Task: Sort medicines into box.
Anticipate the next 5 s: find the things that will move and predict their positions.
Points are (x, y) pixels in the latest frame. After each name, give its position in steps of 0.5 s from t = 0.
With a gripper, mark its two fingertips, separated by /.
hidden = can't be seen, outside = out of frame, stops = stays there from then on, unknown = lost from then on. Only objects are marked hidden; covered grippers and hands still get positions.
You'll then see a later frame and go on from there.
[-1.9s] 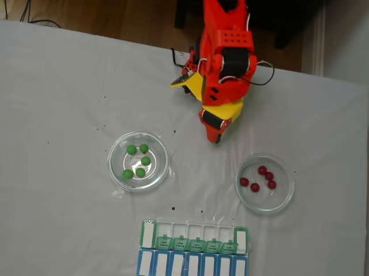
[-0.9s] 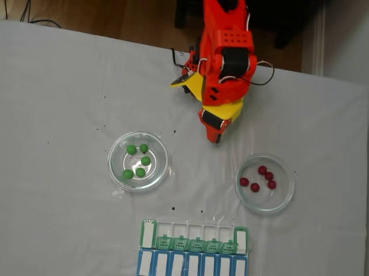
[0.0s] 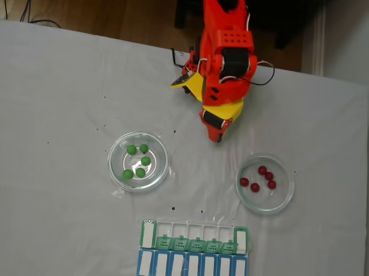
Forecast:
robot gripper: (218, 141)/(220, 140) (221, 145)/(219, 142) (229, 167)/(225, 164) (244, 171)/(242, 167) (255, 174)/(250, 168) (263, 180)/(255, 171) (265, 187)/(257, 177) (264, 193)/(256, 183) (260, 191)/(252, 182) (258, 192)/(251, 182) (257, 192)/(250, 183)

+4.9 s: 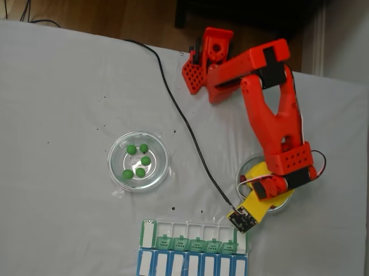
red round pill: (244, 179) (244, 178) (244, 180) (245, 179) (247, 174) (246, 183) (245, 189) hidden hidden (247, 194) hidden

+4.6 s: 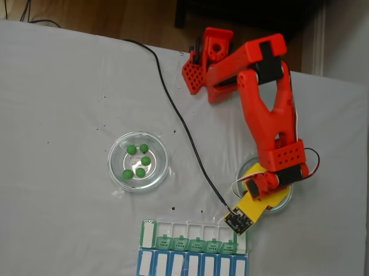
robot gripper: (254, 194)/(247, 183) (253, 194)/(246, 184) (253, 192)/(247, 183) (254, 191)/(248, 182) (254, 190)/(248, 181) (254, 189)/(248, 182) (252, 191)/(246, 183) (242, 200)/(238, 192) (232, 208)/(229, 200) (226, 223)/(223, 214) (225, 235)/(223, 226)

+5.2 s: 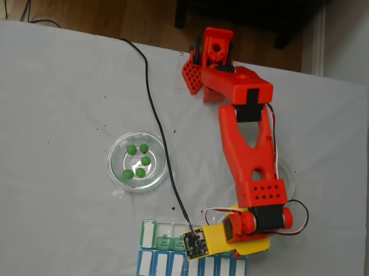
robot gripper: (226, 237)/(224, 229) (228, 235)/(225, 225) (230, 232)/(226, 220) (232, 229)/(228, 216) (254, 215)/(246, 204) (270, 195)/(261, 185) (260, 203)/(252, 192) (252, 199)/(244, 189) stops

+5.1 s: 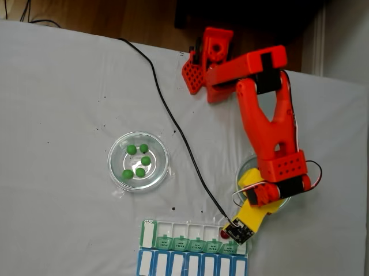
robot gripper: (251, 198)/(244, 190) (251, 197)/(244, 189) (241, 205)/(237, 197) (225, 216)/(223, 208) (210, 228)/(209, 219) (208, 234)/(207, 226) (209, 235)/(207, 225) (226, 220)/(222, 208) (253, 193)/(247, 181) (272, 174)/(264, 164) (274, 172)/(266, 163)

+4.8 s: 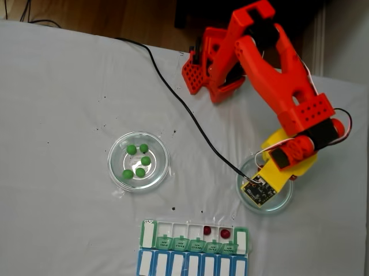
robot gripper: (275, 172)/(266, 162) (273, 173)/(264, 164) (271, 175)/(262, 165) (269, 177)/(261, 167) (268, 177)/(260, 167) (266, 179)/(259, 170) (269, 186)/(261, 177) (273, 189)/(265, 179) (267, 191)/(259, 181) (265, 193)/(256, 183) (263, 194)/(255, 184)

